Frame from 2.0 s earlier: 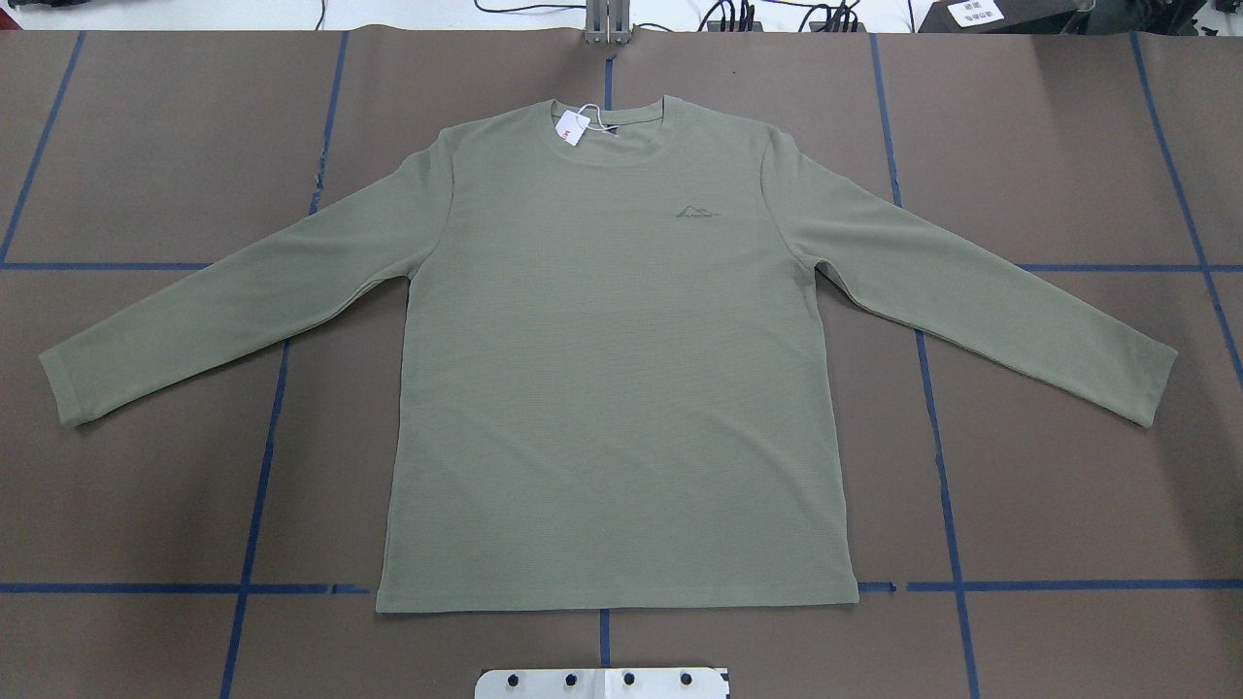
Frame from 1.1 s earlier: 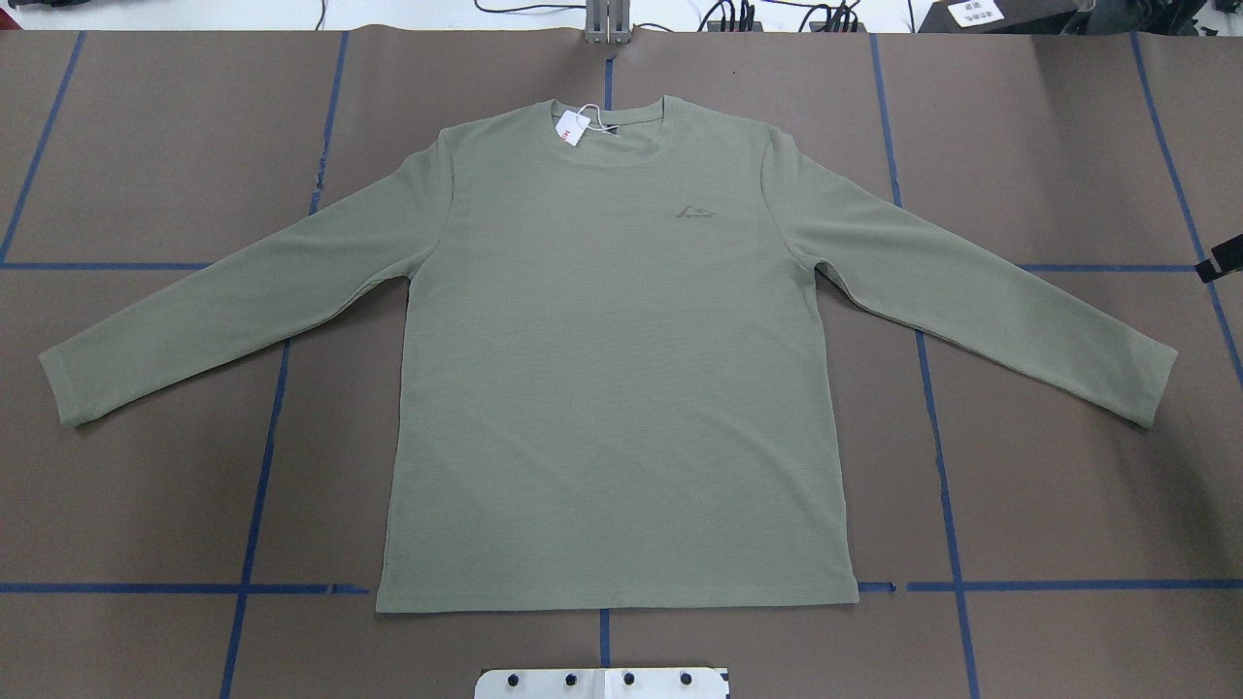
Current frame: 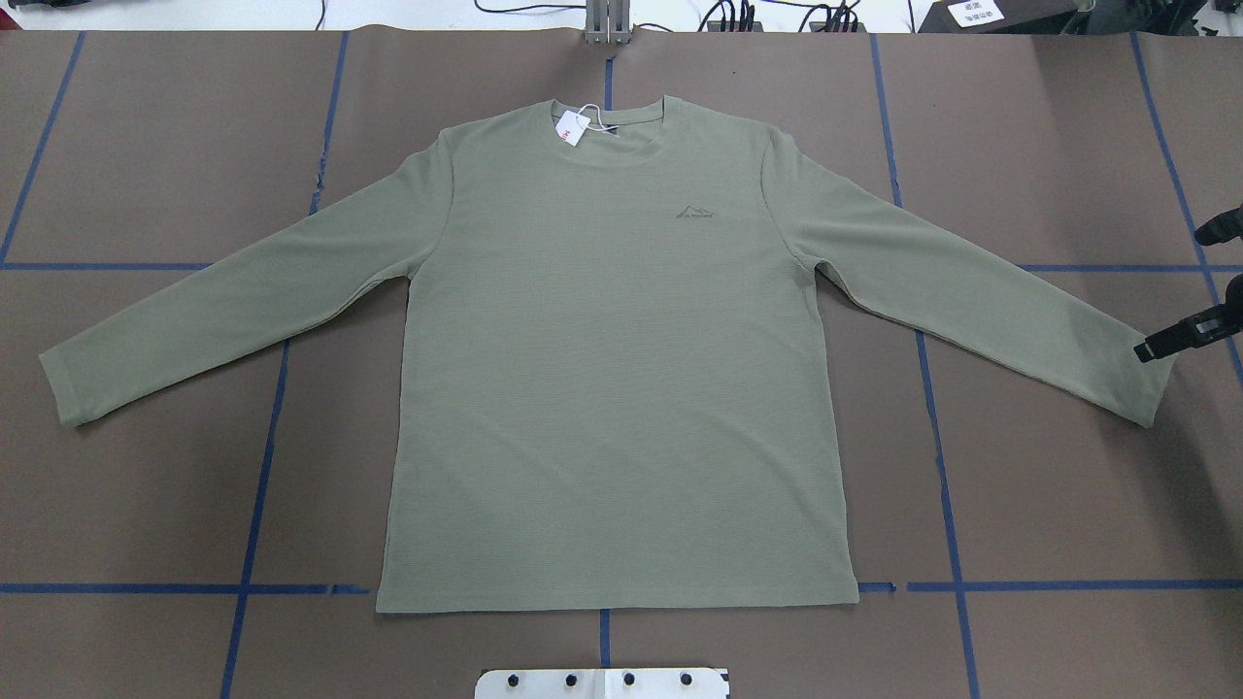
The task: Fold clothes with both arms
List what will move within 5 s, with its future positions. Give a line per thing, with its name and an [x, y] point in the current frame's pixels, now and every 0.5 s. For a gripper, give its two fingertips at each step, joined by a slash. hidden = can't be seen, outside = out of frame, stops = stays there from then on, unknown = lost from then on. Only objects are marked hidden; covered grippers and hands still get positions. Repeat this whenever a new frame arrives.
olive green long-sleeve shirt: [610, 351] [610, 351] [610, 351] [610, 351] [610, 351] [610, 351] [603, 351] [592, 351] [582, 351] [563, 352] [554, 353]
robot's right gripper: [1139, 354]/[1195, 333] [1124, 364]/[1178, 344] [1122, 373]/[1176, 352] [1127, 378]/[1182, 357] [1134, 377]/[1163, 366] [1143, 370]/[1146, 369] [1118, 353]/[1121, 352] [1034, 289]/[1037, 289] [855, 236]/[858, 237] [689, 141]/[692, 141] [526, 101]/[529, 101]

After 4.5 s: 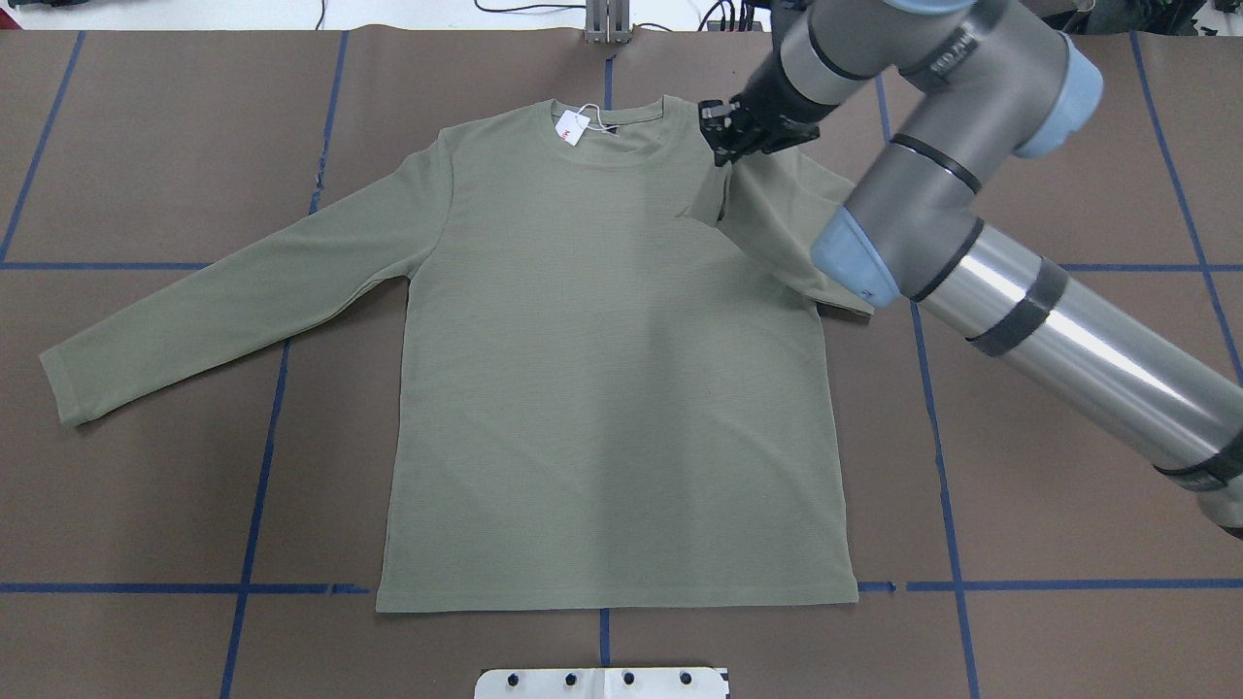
robot's left gripper: outside outside outside outside outside outside outside outside outside/[44, 288] outside/[71, 333] [1, 376]/[75, 360]
robot's right gripper: [696, 145]/[699, 146] [532, 98]/[536, 98] [423, 175]/[427, 175] [432, 201]/[435, 201] [445, 204]/[448, 204] [389, 199]/[404, 199] [341, 192]/[420, 203] [453, 183]/[534, 199] [676, 182]/[756, 185] [883, 206]/[960, 197] [949, 228]/[1025, 215]

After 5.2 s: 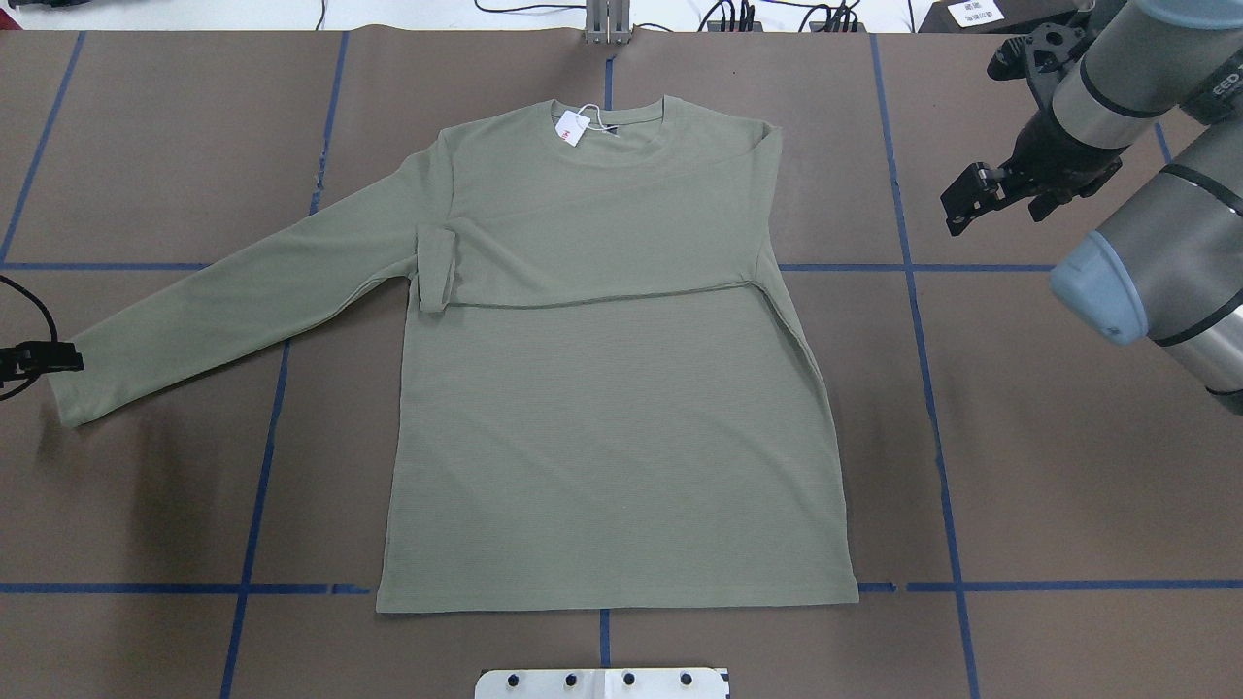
olive green long-sleeve shirt: [552, 359] [552, 359] [552, 359] [554, 359] [567, 358] [586, 357] [605, 360] [615, 361] stops
robot's left gripper: [4, 379]/[79, 363] [21, 393]/[94, 379] [40, 393]/[96, 381] [75, 387]/[79, 386] [124, 373]/[128, 372] [286, 271]/[290, 269] [470, 155]/[475, 153] [672, 178]/[676, 175] [721, 212]/[725, 210] [780, 275]/[807, 255] [702, 304]/[768, 267]
robot's right gripper: [952, 230]/[1027, 216] [952, 230]/[1027, 216] [951, 228]/[1026, 215] [954, 231]/[1029, 217] [977, 248]/[1052, 233] [1041, 275]/[1116, 257] [1075, 284]/[1150, 268] [1077, 287]/[1151, 271] [1075, 286]/[1149, 270] [1071, 283]/[1146, 268] [1057, 281]/[1130, 267]

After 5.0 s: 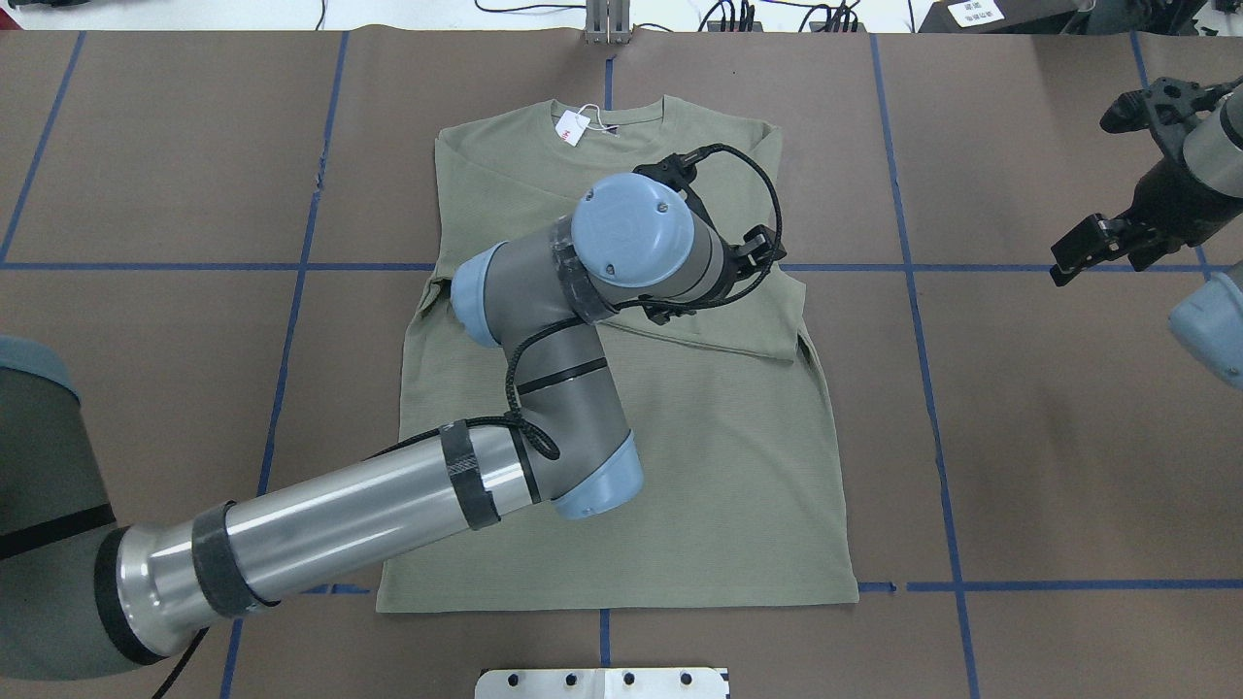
robot's left gripper: [695, 304]/[761, 267] [552, 330]/[626, 308] [423, 354]/[502, 350] [351, 365]/[430, 368] [339, 364]/[418, 367] [339, 364]/[418, 367] [339, 364]/[418, 367] [340, 364]/[419, 367] [342, 366]/[421, 368] [342, 367]/[421, 370] [336, 375]/[415, 375]
robot's right gripper: [1054, 280]/[1127, 266] [950, 304]/[1022, 300] [847, 392]/[920, 398] [782, 500]/[857, 507] [780, 539]/[856, 545] [797, 562]/[872, 567] [801, 573]/[868, 577] [808, 574]/[869, 578] [813, 576]/[867, 579] [834, 581]/[841, 581] [836, 579]/[839, 579]

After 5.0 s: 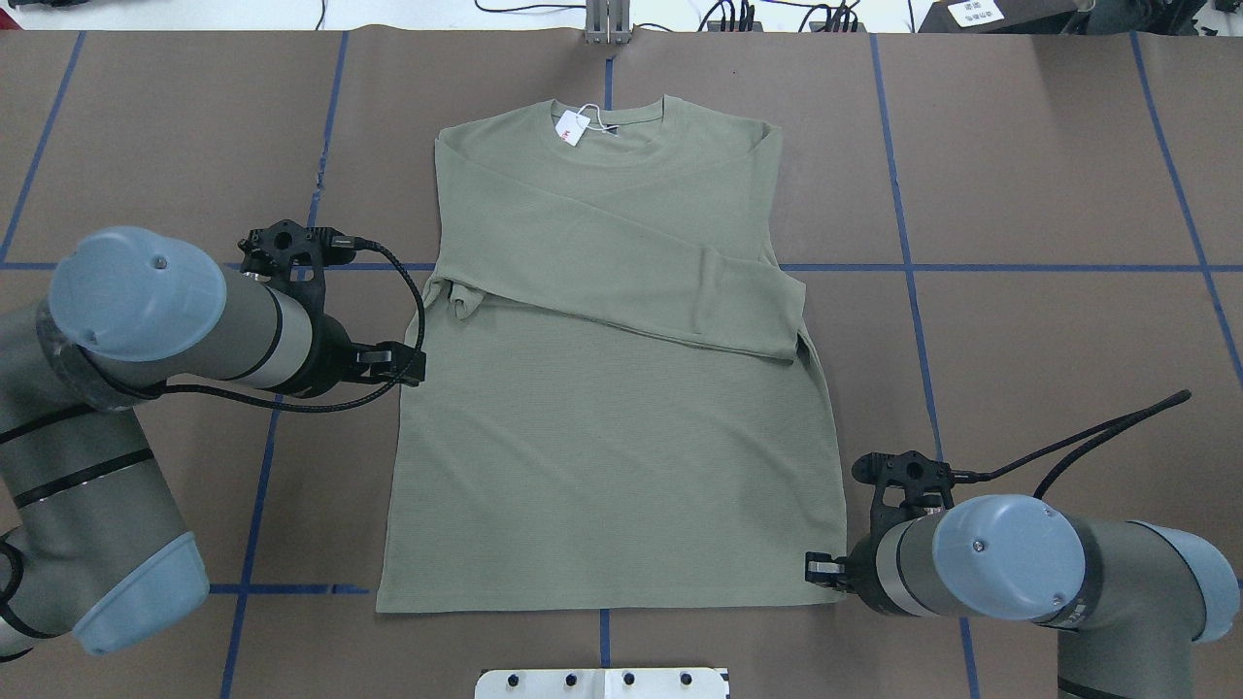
olive green long-sleeve shirt: [616, 361] [616, 361] [616, 361] [616, 361] [616, 361] [616, 361] [616, 361] [616, 361] [621, 383] [633, 438] [636, 427]
robot's left gripper: [335, 379]/[414, 378] [356, 491]/[434, 476] [384, 598]/[461, 577] [371, 605]/[446, 586] [368, 603]/[436, 585] [381, 598]/[424, 586] [396, 592]/[413, 588] [407, 590]/[411, 588] [406, 604]/[411, 602] [417, 696]/[422, 695] [413, 626]/[418, 625]
robot's right gripper: [835, 578]/[838, 579] [825, 569]/[828, 569] [818, 568]/[821, 568] [814, 567]/[816, 567] [814, 566]/[817, 566] [816, 562]/[819, 562] [818, 558]/[821, 559] [824, 555]/[827, 555] [858, 576]/[861, 576] [901, 666]/[904, 667] [879, 567]/[882, 568]

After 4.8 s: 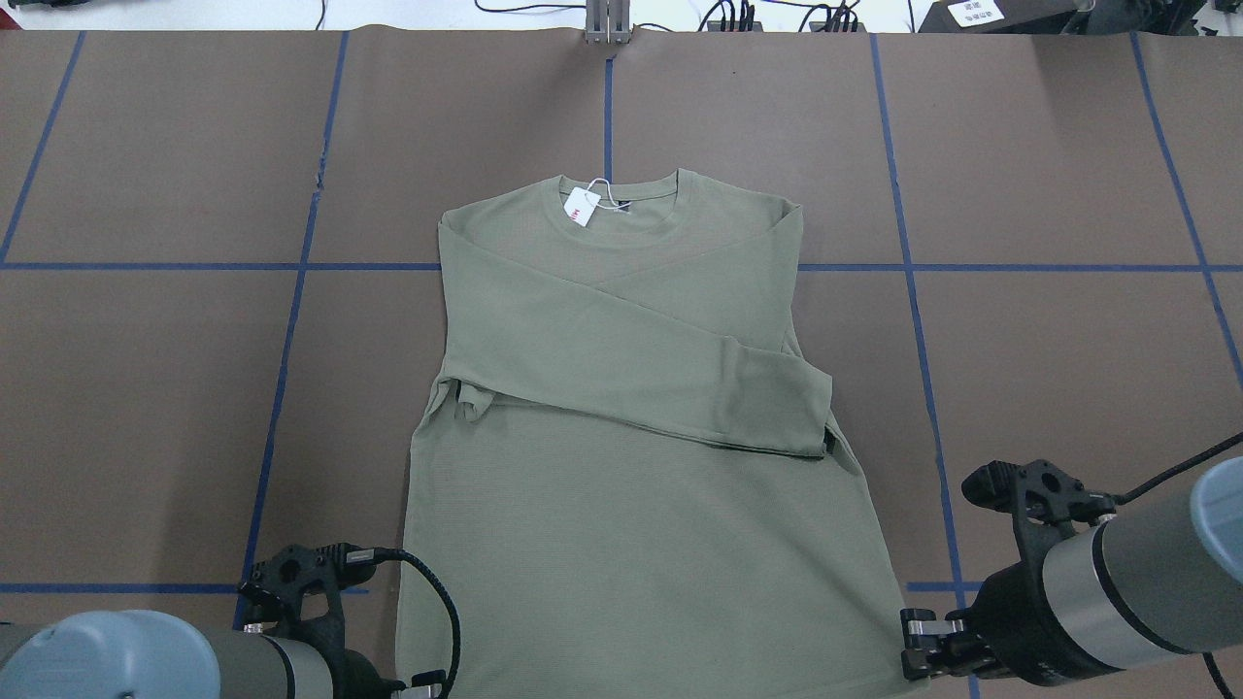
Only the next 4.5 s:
olive green long-sleeve shirt: [639, 468] [633, 383] [628, 332] [626, 315] [624, 297] [623, 289] [624, 285] [622, 281] [620, 290] [620, 291]
robot's left gripper: [416, 697]/[422, 697] [404, 508]/[409, 506] [404, 333]/[408, 331] [411, 250]/[415, 249] [418, 213]/[422, 212] [418, 204]/[422, 203] [432, 185]/[435, 183] [428, 174]/[431, 173] [428, 173]/[434, 171] [401, 174]/[457, 157]
robot's right gripper: [904, 654]/[907, 654] [855, 454]/[858, 455] [832, 268]/[835, 269] [816, 177]/[818, 178] [826, 160]/[828, 161] [831, 158]/[833, 159] [815, 147]/[817, 148] [813, 146]/[815, 147] [810, 143]/[815, 145] [790, 143]/[847, 163]

